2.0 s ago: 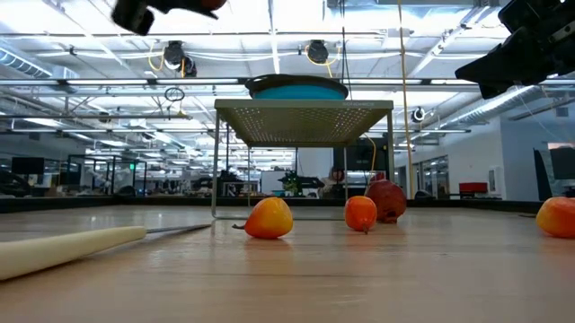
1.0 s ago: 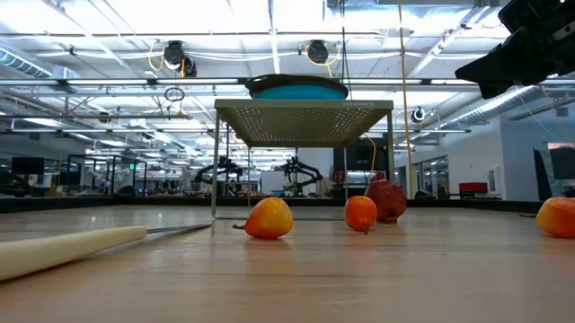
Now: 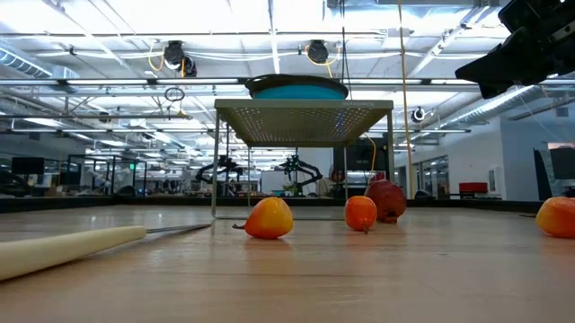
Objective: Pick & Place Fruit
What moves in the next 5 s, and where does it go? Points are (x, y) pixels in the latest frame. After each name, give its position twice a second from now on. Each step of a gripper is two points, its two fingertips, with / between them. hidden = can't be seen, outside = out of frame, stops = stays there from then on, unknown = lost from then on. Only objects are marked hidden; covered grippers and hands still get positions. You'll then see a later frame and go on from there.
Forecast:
small red fruit: hidden hidden hidden hidden (285, 20) (286, 44) (283, 66) (279, 74) hidden hidden hidden
robot's left gripper: outside outside outside outside (288, 18)/outside (289, 47)/(302, 38) (281, 78)/(294, 71) (277, 86)/(291, 79) (275, 97)/(289, 90) (275, 98)/(291, 90) (274, 87)/(296, 76)

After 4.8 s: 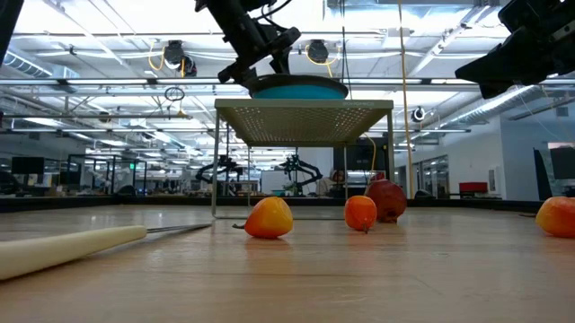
robot's left gripper: (270, 99)/(292, 89) (277, 65)/(299, 51) (289, 44)/(306, 21) (291, 36)/(310, 12) (300, 30)/(324, 1) (285, 34)/(307, 4) (229, 34)/outside (178, 42)/(173, 4) (150, 53)/(135, 14) (135, 51)/(113, 13) (131, 53)/(109, 16)
robot's right gripper: (456, 76)/(456, 76) (455, 72)/(455, 72) (455, 72)/(455, 72) (455, 76)/(455, 76) (457, 63)/(457, 63) (459, 58)/(459, 58) (429, 48)/(429, 48) (390, 29)/(390, 29) (377, 36)/(377, 36) (381, 59)/(381, 59) (417, 110)/(417, 110)

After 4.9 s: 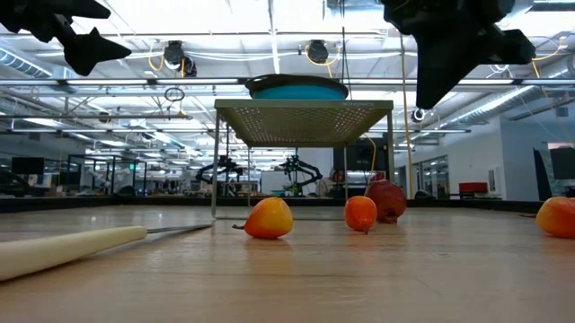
dark red pomegranate: (385, 201) (385, 201) (385, 201) (385, 201) (385, 201) (385, 201) (385, 201) (385, 201) (384, 201) (382, 201) (372, 201)
robot's right gripper: (423, 108)/(423, 108) (408, 115)/(409, 116) (391, 110)/(414, 119) (372, 112)/(410, 126) (376, 151)/(415, 165) (365, 167)/(403, 182) (363, 171)/(400, 183) (362, 171)/(399, 184) (360, 175)/(398, 189) (363, 181)/(400, 195) (372, 187)/(412, 200)

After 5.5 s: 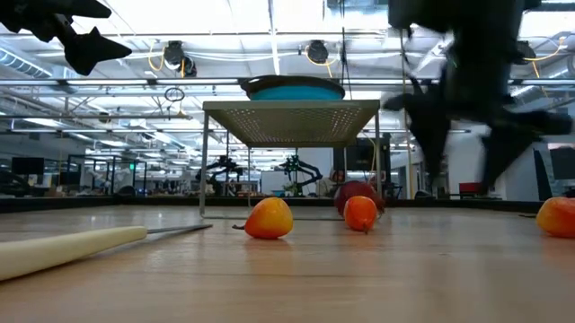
robot's left gripper: (131, 52)/(109, 15) (131, 53)/(110, 16) (131, 53)/(110, 16) (144, 54)/(124, 19) (172, 80)/(171, 59) (174, 128)/(178, 113) (171, 145)/(177, 132) (164, 150)/(168, 138) stops
robot's right gripper: (440, 192)/(486, 197) (405, 171)/(447, 188) (368, 129)/(404, 162) (323, 55)/(351, 108) (339, 36)/(359, 99) (377, 45)/(390, 108) (398, 95)/(401, 113) (355, 115)/(354, 116) (393, 136)/(374, 136) (399, 137)/(362, 129) (396, 144)/(353, 124)

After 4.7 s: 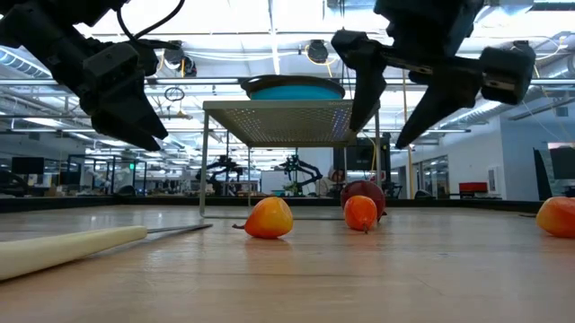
dark red pomegranate: (363, 201) (363, 201) (338, 201) (317, 201) (313, 201) stops
robot's left gripper: (162, 150)/(168, 137) (164, 148)/(171, 136) (163, 145)/(169, 133) (163, 143)/(169, 131) (168, 139)/(175, 123) (186, 115)/(192, 87) (192, 90)/(193, 55) (190, 91)/(190, 60) (187, 86)/(180, 56) (189, 59)/(182, 24) (246, 30)/outside
robot's right gripper: (395, 142)/(355, 126) (393, 163)/(350, 142) (376, 187)/(341, 170) (376, 187)/(340, 168) (379, 185)/(342, 162) (388, 161)/(351, 133) (385, 120)/(363, 112) (353, 80)/(352, 98) (397, 45)/(403, 93) (418, 73)/(418, 80) (464, 74)/(463, 75)

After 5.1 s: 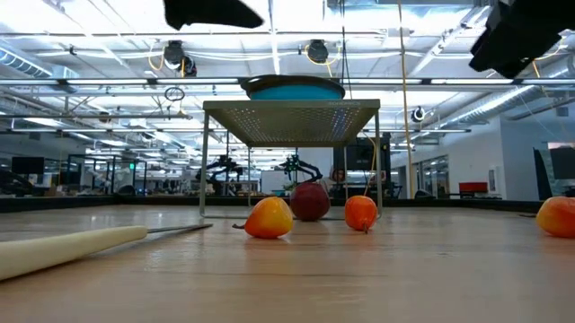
robot's left gripper: (262, 22)/outside (305, 54)/(353, 15) (311, 134)/(367, 103) (303, 150)/(353, 130) (300, 161)/(349, 144) (298, 179)/(347, 164) (294, 185)/(344, 171) (294, 191)/(346, 177) (298, 195)/(343, 182) (319, 209)/(346, 201) (324, 198)/(370, 179)
robot's right gripper: (471, 66)/(471, 66) (499, 44)/(499, 44) (503, 6)/(503, 6) (505, 1)/(505, 1) (506, 1)/(506, 1) outside outside outside stops

